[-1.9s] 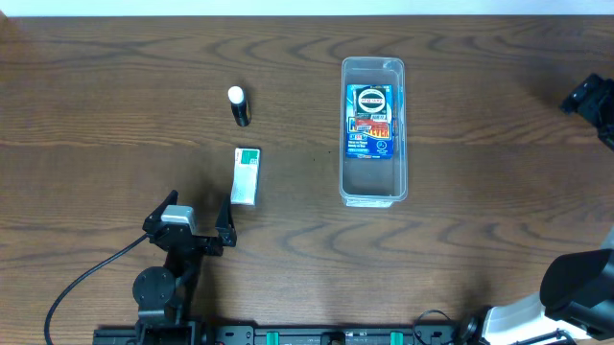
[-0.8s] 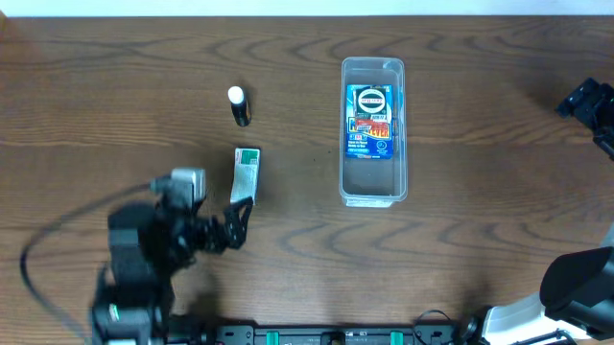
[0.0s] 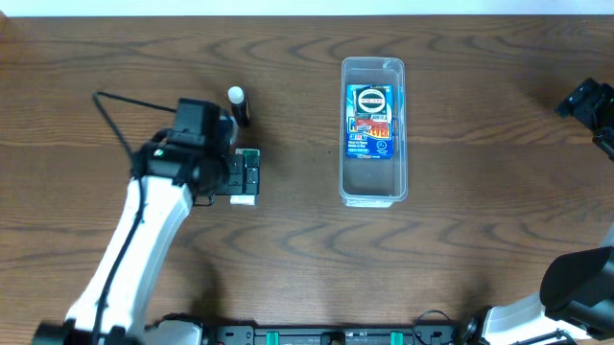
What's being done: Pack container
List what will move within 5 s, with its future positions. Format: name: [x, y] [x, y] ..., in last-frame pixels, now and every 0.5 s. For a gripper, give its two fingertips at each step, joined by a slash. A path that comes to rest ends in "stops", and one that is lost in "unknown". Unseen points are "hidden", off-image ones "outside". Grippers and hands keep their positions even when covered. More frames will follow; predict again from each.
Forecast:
robot's left gripper: [209, 177]/[255, 178] [215, 177]/[258, 177] [221, 180]/[262, 180] [222, 180]/[263, 180] [224, 181]/[262, 181] [230, 184]/[255, 184] [228, 179]/[251, 179] [224, 172]/[249, 172] [224, 176]/[251, 177] stops

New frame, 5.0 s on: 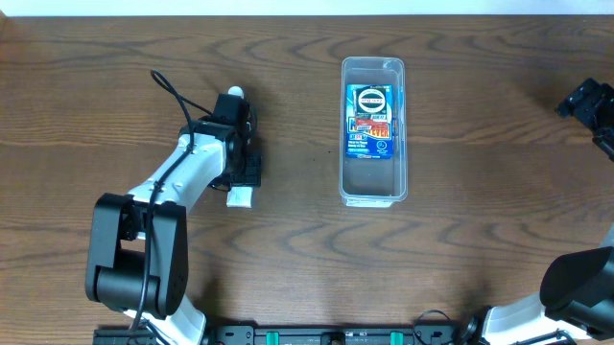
white and green box: [242, 178] [242, 178] [242, 178] [242, 178] [242, 178] [266, 162] [299, 139] [327, 128] [346, 136] [365, 145] [381, 151]
robot's left gripper: [226, 178]/[253, 178] [226, 182]/[253, 182] [227, 186]/[254, 186] [228, 184]/[254, 184] [231, 184]/[251, 184] [230, 188]/[249, 188] [261, 144]/[281, 145] [343, 139]/[365, 140] [367, 143]/[388, 143] [364, 149]/[383, 149] [369, 153]/[389, 154]

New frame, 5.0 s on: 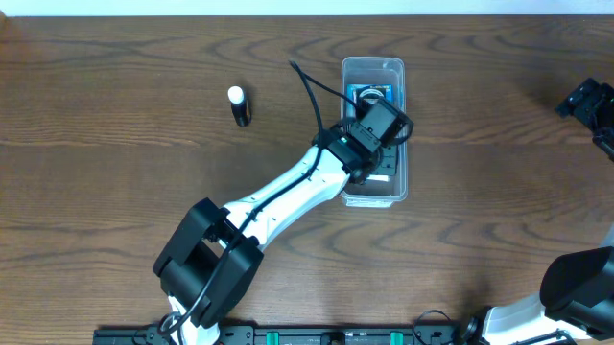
white and green box: [382, 151] [383, 160] [382, 163] [380, 166] [378, 169] stops
robot's left gripper: [371, 154]/[391, 155] [372, 161]/[392, 163] [371, 163]/[391, 165] [374, 165]/[394, 167] [373, 163]/[398, 166] [342, 122]/[370, 125] [227, 78]/[262, 77] [221, 72]/[258, 75] [200, 82]/[232, 83] [216, 84]/[247, 86] [222, 95]/[252, 96]

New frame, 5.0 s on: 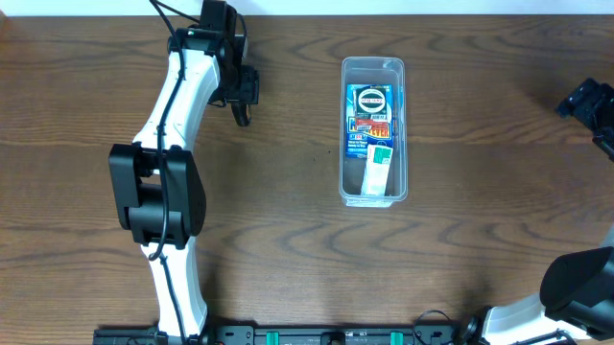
small dark bottle with white cap: [239, 106] [239, 106] [240, 106] [241, 106] [245, 90] [313, 112] [355, 140] [361, 151] [358, 150] [357, 159] [356, 161]
robot's left gripper: [222, 95]/[252, 96] [225, 101]/[253, 102] [230, 101]/[248, 102] [233, 101]/[245, 101] [236, 83]/[250, 84] [306, 100]/[321, 103] [353, 133]/[368, 136] [356, 141]/[370, 143] [351, 136]/[364, 137] [351, 147]/[365, 148] [348, 155]/[362, 156]

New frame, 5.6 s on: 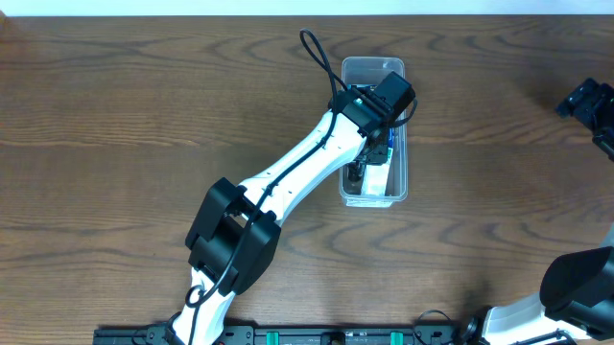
robot's left gripper: [347, 151]/[368, 153] [349, 133]/[382, 137] [277, 128]/[338, 131] [250, 158]/[312, 163] [263, 153]/[320, 174] [243, 166]/[293, 185] [200, 189]/[250, 201] [172, 184]/[227, 191] [167, 181]/[221, 187] [162, 187]/[214, 187] [162, 195]/[212, 193]

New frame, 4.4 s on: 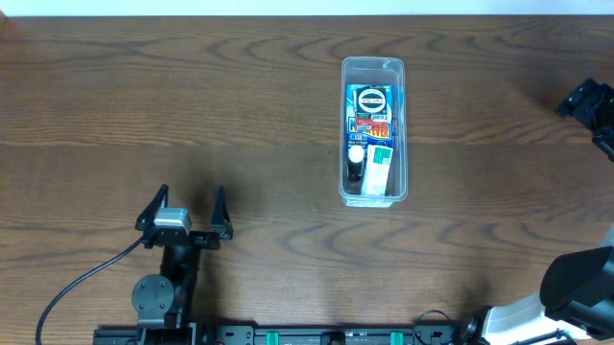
robot's right gripper: [568, 115]/[612, 153] [568, 115]/[612, 153] [568, 115]/[612, 153] [568, 115]/[612, 153] [569, 114]/outside [602, 106]/outside [611, 147]/outside [543, 150]/[598, 176] [473, 180]/[518, 193] [470, 183]/[519, 191] [454, 189]/[506, 192]

